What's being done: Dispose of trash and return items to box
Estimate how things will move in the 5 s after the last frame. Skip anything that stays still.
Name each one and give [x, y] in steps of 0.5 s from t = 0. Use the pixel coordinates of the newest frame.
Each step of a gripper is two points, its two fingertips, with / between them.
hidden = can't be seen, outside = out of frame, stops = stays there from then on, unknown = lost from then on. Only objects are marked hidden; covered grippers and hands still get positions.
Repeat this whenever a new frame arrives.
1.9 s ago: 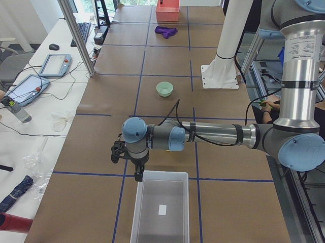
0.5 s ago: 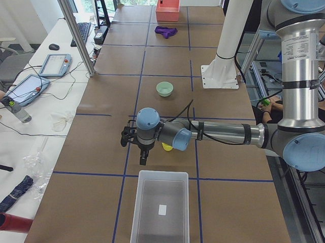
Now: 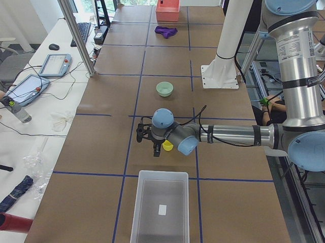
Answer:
yellow cup: [168, 145] [168, 145] [168, 145] [168, 145] [168, 145] [166, 141] [163, 136] [160, 131] [150, 133] [138, 136] [125, 141]
robot's left gripper: [156, 153]/[157, 138] [161, 151]/[162, 136] [165, 153]/[167, 139] [168, 155]/[169, 141] [167, 151]/[167, 146] [165, 145]/[165, 145] [164, 136]/[164, 135] [160, 134]/[160, 134] [151, 138]/[151, 137] [131, 141]/[131, 140] [119, 145]/[119, 145]
robot's right gripper: [162, 5]/[162, 1] [162, 4]/[162, 1] [162, 4]/[162, 1] [162, 4]/[162, 0] [163, 4]/[163, 0] [163, 4]/[163, 0] [162, 4]/[162, 0] [162, 8]/[162, 5] [161, 19]/[162, 15] [167, 28]/[166, 24] [171, 33]/[169, 28]

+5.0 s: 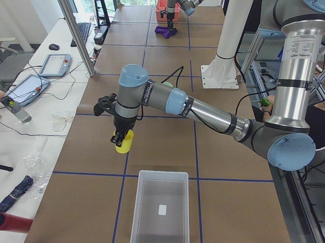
yellow cup: [124, 141] [125, 155] [126, 169] [133, 184] [143, 189] [154, 189] [161, 189] [164, 189] stops
purple cloth: [166, 32] [166, 32] [166, 32] [165, 29] [163, 23] [161, 16] [159, 9] [157, 4] [157, 2] [158, 2] [159, 2]
robot's left gripper: [119, 146]/[119, 145] [118, 158]/[119, 157] [121, 176]/[121, 175] [126, 191]/[127, 190] [139, 199]/[139, 198] [152, 196]/[153, 195] [159, 198]/[159, 197] [160, 194]/[161, 194] [157, 196]/[160, 188] [139, 187]/[149, 171] [132, 160]/[140, 144]
robot's right gripper: [171, 33]/[169, 29] [172, 34]/[170, 29] [171, 33]/[170, 31] [168, 27]/[168, 27] [166, 18]/[166, 18] [165, 8]/[165, 8] outside outside outside outside outside

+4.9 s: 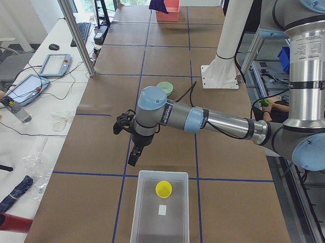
light green bowl: [165, 89] hidden hidden hidden [165, 89] [165, 89] [165, 89] [165, 89] [164, 89] [157, 86] [151, 83]
purple cloth: [158, 3] [163, 1] [165, 4] [167, 7] [169, 10] stops
robot's left gripper: [133, 166]/[141, 149] [135, 132]/[140, 117] [146, 115]/[148, 102] [154, 110]/[155, 97] [158, 99]/[158, 87] [161, 95]/[160, 85] [164, 98]/[162, 88] [167, 100]/[165, 92] [166, 97]/[166, 95] [165, 91]/[165, 90] [154, 87]/[154, 87]

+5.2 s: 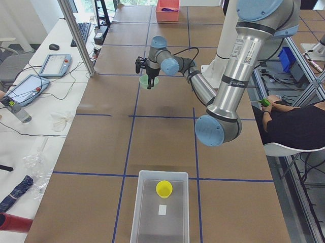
light green bowl: [149, 82] [141, 96] [132, 122] [139, 165] [149, 210] [154, 223] [156, 228] stops
robot's left gripper: [149, 89]/[149, 89] [141, 102]/[141, 102] [128, 129]/[128, 129] [127, 175]/[127, 175] [142, 223]/[142, 222] [150, 235]/[151, 234] [144, 233]/[151, 217] [137, 208]/[145, 190] [137, 189]/[143, 170] [139, 183]/[143, 164] [138, 182]/[143, 163]
robot's right gripper: [167, 0]/outside [165, 5]/[165, 1] stops

